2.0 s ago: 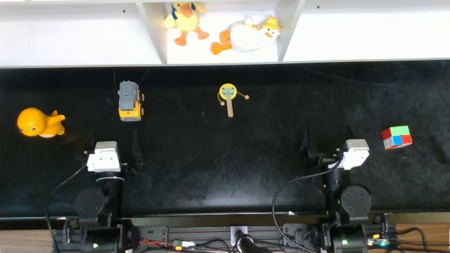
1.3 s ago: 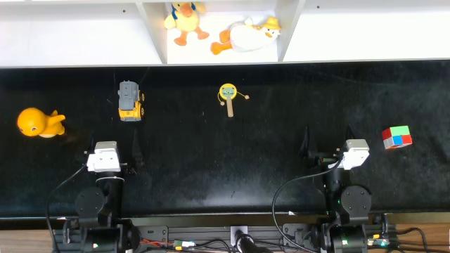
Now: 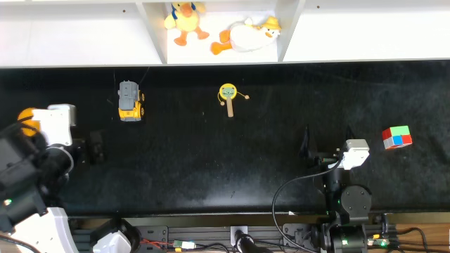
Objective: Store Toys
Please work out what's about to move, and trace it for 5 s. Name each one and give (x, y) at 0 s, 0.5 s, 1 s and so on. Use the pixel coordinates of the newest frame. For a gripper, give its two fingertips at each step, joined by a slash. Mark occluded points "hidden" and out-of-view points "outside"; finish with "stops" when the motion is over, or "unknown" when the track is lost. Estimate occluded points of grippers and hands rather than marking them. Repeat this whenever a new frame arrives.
orange dinosaur toy: (41, 123) (41, 123) (41, 123) (41, 123) (41, 123) (41, 123) (32, 99) (23, 76) (25, 65) (26, 55) (27, 44)
robot's left gripper: (69, 132)/(107, 130) (33, 144)/(70, 134) (2, 145)/(42, 132) (6, 135)/(47, 127) (6, 134)/(46, 127) (12, 129)/(44, 124) (28, 121)/(31, 120) (14, 84)/(18, 84) (16, 52)/(19, 51) (16, 52)/(19, 52) (18, 47)/(22, 47)

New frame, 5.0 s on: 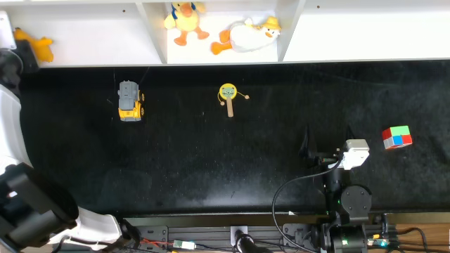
robot's left gripper: (18, 47)/(22, 47) (20, 43)/(31, 41) (5, 43)/(45, 37) (4, 42)/(44, 36) (1, 58)/(42, 51) (24, 91)/(64, 83) (102, 105)/(137, 104) (110, 108)/(144, 105) (113, 106)/(143, 103) (122, 103)/(134, 101) (117, 101)/(130, 100)

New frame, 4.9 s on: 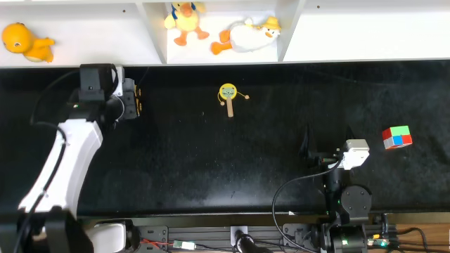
yellow and grey toy truck: (127, 98) (122, 78) (117, 59) (118, 47) (119, 41) stops
robot's left gripper: (120, 102)/(132, 101) (113, 98)/(126, 97) (108, 67)/(122, 65) (110, 45)/(123, 44) (98, 48)/(134, 44) (94, 51)/(130, 48) (90, 87)/(128, 84) (83, 88)/(123, 84) (83, 126)/(122, 121) (98, 131)/(136, 129) (102, 130)/(139, 130)

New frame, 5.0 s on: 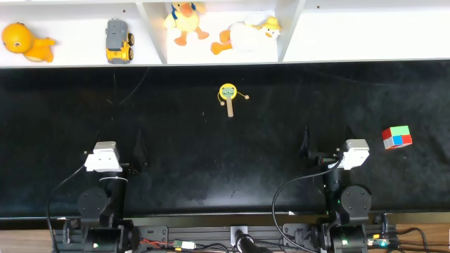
robot's right gripper: (310, 126)/(348, 126) (310, 126)/(348, 125) (309, 126)/(347, 126) (287, 133)/(326, 135) (248, 105)/(287, 110) (227, 107)/(262, 109) (221, 114)/(254, 111) (217, 111)/(249, 108) (225, 111)/(243, 109) (231, 111)/(234, 110) (259, 118)/(262, 118)

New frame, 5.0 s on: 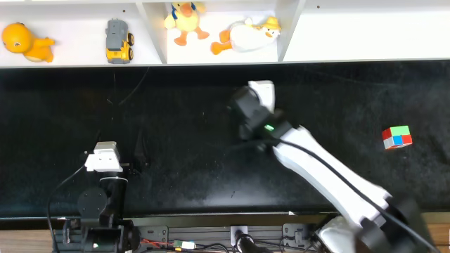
yellow rattle drum: hidden (330, 90) (337, 72) (323, 44) (312, 34) stops
robot's right gripper: (259, 118)/(262, 118) (310, 109)/(313, 110) (337, 88)/(341, 88) (326, 59)/(329, 58) (315, 48)/(318, 47) (304, 54)/(327, 50) (306, 77)/(334, 71) (310, 116)/(348, 109) (313, 113)/(351, 107) (372, 147)/(412, 144) (391, 160)/(430, 154)

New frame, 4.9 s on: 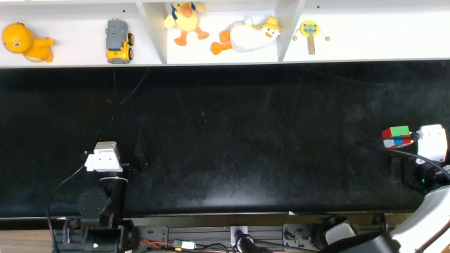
multicoloured puzzle cube: (397, 137) (397, 137) (397, 137) (397, 137) (401, 118) (405, 99) (409, 80) (399, 53) (392, 35) stops
robot's right gripper: (391, 159)/(431, 154) (393, 154)/(429, 149) (386, 142)/(420, 136) (379, 142)/(412, 138) (390, 141)/(402, 140) (384, 128)/(400, 126) (403, 84)/(420, 80) (397, 54)/(413, 50) (386, 40)/(402, 35) (380, 41)/(414, 33) (367, 74)/(405, 67)

